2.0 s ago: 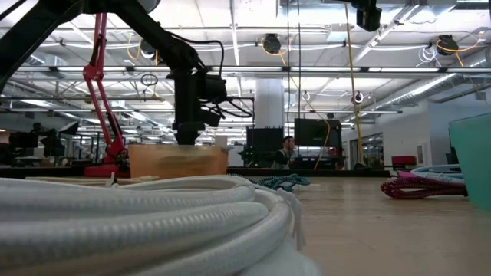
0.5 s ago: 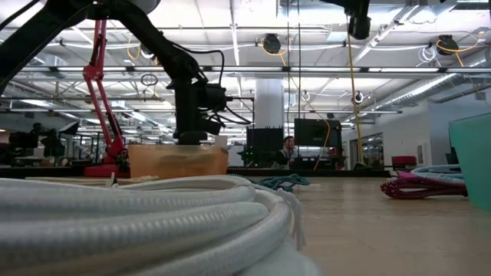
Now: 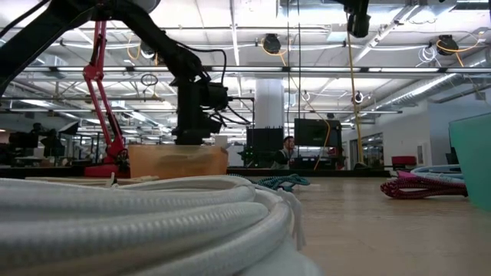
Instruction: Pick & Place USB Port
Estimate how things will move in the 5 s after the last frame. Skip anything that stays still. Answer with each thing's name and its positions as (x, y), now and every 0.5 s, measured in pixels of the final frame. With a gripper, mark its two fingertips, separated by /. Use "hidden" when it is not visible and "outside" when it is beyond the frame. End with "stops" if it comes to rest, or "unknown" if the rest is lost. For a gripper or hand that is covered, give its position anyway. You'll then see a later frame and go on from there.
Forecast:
robot's left gripper: (187, 165)/(190, 166) (195, 150)/(198, 151) (190, 126)/(191, 127) (189, 134)/(189, 134) (194, 145)/(194, 145) (196, 140)/(196, 140) (194, 140)/(194, 140) (194, 143)/(194, 143) (195, 147)/(195, 147) (195, 147)/(195, 147) (199, 156)/(199, 156)

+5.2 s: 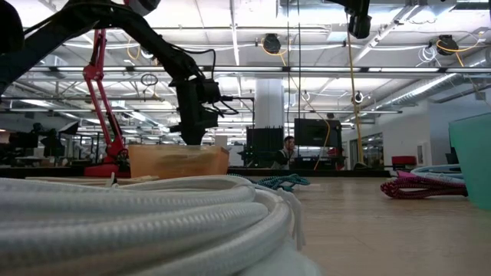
robot's left gripper: (199, 157)/(199, 157) (198, 153)/(198, 153) (197, 139)/(197, 139) (194, 145)/(194, 145) (198, 147)/(198, 147) (197, 147)/(197, 147) (197, 147)/(197, 147) (197, 147)/(197, 147) (197, 150)/(197, 150) (197, 153)/(197, 153) (197, 156)/(197, 156)

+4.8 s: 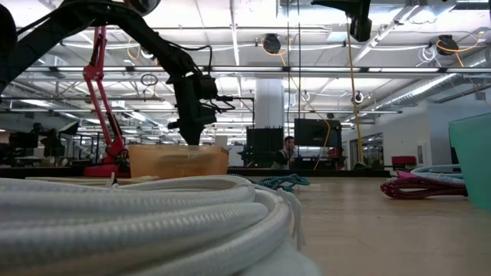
robot's left gripper: (198, 155)/(198, 155) (195, 156)/(195, 156) (195, 165)/(195, 165) (196, 172)/(196, 172) (196, 153)/(196, 153) (196, 142)/(196, 142) (187, 149)/(187, 149) (189, 152)/(189, 152) (184, 166)/(184, 166) (183, 154)/(183, 154) (199, 132)/(199, 132)

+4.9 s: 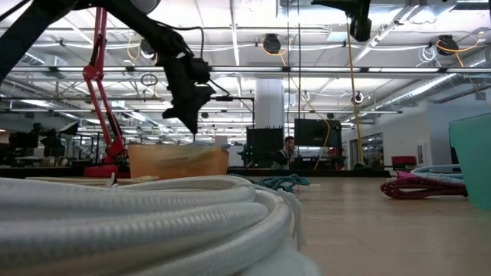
robot's left gripper: (197, 133)/(197, 133) (207, 135)/(207, 135) (199, 157)/(199, 157) (199, 161)/(199, 161) (199, 147)/(199, 147) (212, 81)/(212, 81) (212, 39)/(212, 38) (213, 66)/(214, 65) (233, 61)/(234, 59) (232, 61)/(233, 60) (229, 61)/(230, 59)
robot's right gripper: outside/(310, 9) outside/(311, 7) outside/(312, 5) outside/(312, 5) outside/(312, 5) outside outside/(330, 19) (389, 72)/(383, 92) (442, 138)/(422, 151) (434, 177)/(414, 184) (451, 195)/(426, 198)

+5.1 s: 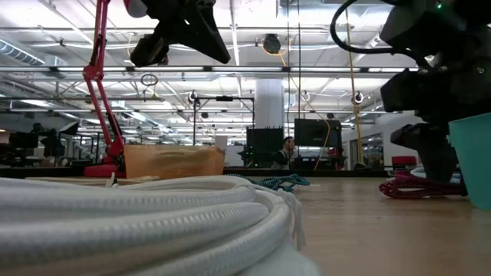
pink braided cable: (425, 186) (414, 176) (430, 63) (488, 102) hidden hidden hidden hidden hidden hidden hidden
teal braided cable: (268, 183) (268, 183) (268, 183) (268, 183) (268, 183) (268, 183) (268, 183) (268, 183) (271, 184) (316, 139) (416, 25)
robot's left gripper: (229, 60)/(230, 59) (228, 59)/(229, 58) (217, 72)/(218, 71) (211, 75)/(212, 74) (211, 74)/(211, 73) (213, 74)/(214, 73) (219, 71)/(220, 71) (215, 66)/(215, 65) (213, 63)/(214, 61) stops
robot's right gripper: (458, 206)/(433, 207) (427, 192)/(426, 193) (465, 76)/(464, 79) outside outside outside (388, 98)/(375, 118) (308, 145)/(302, 158) (279, 201)/(266, 201) (288, 191)/(287, 191) (406, 50)/(405, 53)

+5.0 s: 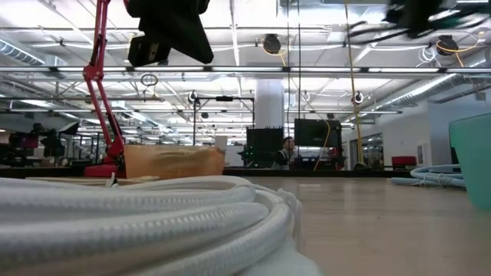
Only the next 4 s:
beige cable: (92, 182) (92, 182) (92, 182) (92, 182) (92, 182) (92, 182) (112, 159) (199, 59) (230, 19)
robot's left gripper: (210, 61)/(211, 60) (202, 69)/(203, 67) (205, 73)/(206, 72) (208, 70)/(209, 69) (143, 112)/(143, 112) (88, 174)/(94, 177) (86, 192)/(87, 192) (215, 26)/(215, 26) outside
robot's right gripper: (406, 50)/(405, 53) outside outside outside outside (384, 47)/(381, 72) (333, 9)/(335, 37) outside outside

